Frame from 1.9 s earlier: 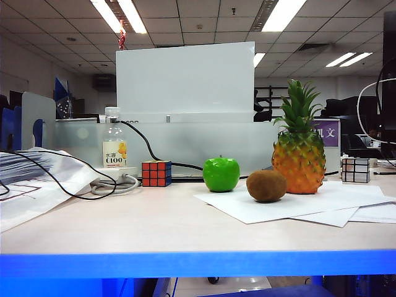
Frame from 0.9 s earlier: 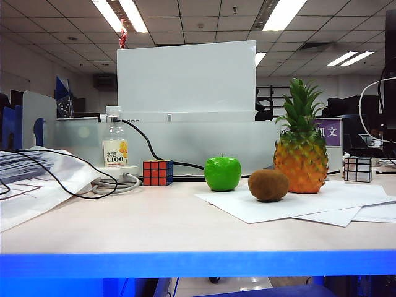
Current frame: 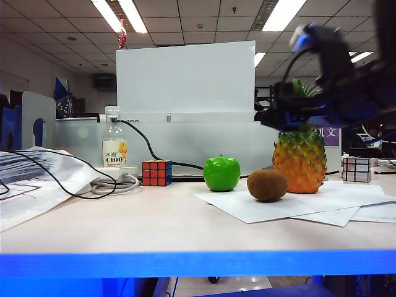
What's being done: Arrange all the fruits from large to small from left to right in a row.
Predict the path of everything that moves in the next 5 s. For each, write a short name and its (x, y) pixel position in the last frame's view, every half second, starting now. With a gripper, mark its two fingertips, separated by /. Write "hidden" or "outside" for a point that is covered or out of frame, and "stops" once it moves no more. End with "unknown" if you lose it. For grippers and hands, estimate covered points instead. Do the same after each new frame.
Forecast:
brown kiwi: (267, 186) (267, 186) (265, 186) (263, 186) (260, 168) (310, 140) (357, 180) (377, 196) (386, 206) stops
robot's right gripper: (264, 122)/(304, 121) (246, 151)/(283, 146) (244, 182)/(281, 175) (245, 187)/(281, 180) (247, 169)/(271, 168) (298, 136)/(330, 136) (340, 178)/(377, 176) (366, 196)/outside (355, 197)/outside (333, 109)/(391, 105) (292, 67)/(337, 59)

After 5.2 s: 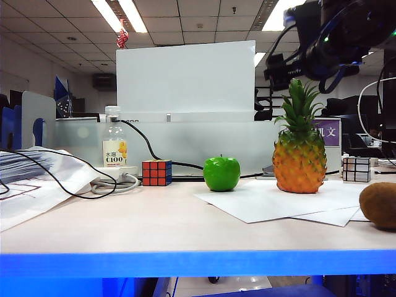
pineapple: (299, 145) (301, 145) (292, 137) (249, 121) (179, 107) (158, 127) (139, 149) (131, 152) stops
robot's right gripper: (284, 78)/(326, 70) (289, 98)/(329, 86) (304, 91)/(307, 90) (263, 51)/(264, 51) (176, 22)/(178, 23) (128, 31)/(131, 32) (116, 55)/(118, 55) (109, 59)/(112, 59) (108, 60)/(116, 61) (89, 57)/(136, 63) (100, 3)/(145, 13)

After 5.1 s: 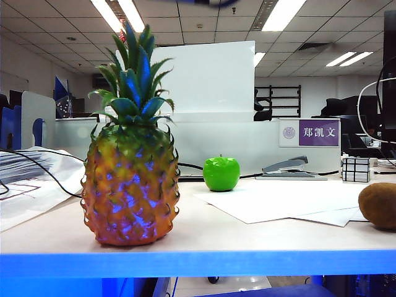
green apple: (221, 174) (221, 174) (221, 174) (221, 174) (221, 174) (221, 174) (221, 174) (232, 132) (246, 106) (258, 150) (276, 191)
robot's right gripper: outside outside (223, 105)/(258, 97) (219, 148)/(253, 139) (211, 158)/(243, 150) (206, 167)/(237, 159) (205, 170)/(236, 164) (213, 140)/(240, 137) (224, 74)/(262, 75) (249, 143)/(295, 133) (245, 176)/(292, 169)

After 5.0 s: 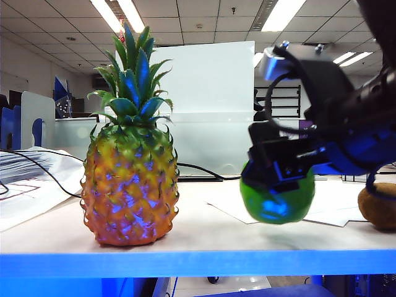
green apple: (277, 190) (270, 203) stops
robot's right gripper: (247, 175)/(294, 168) (239, 190)/(285, 182) (240, 190)/(287, 182) (234, 189)/(290, 180) (235, 67)/(293, 70) outside outside outside outside outside outside

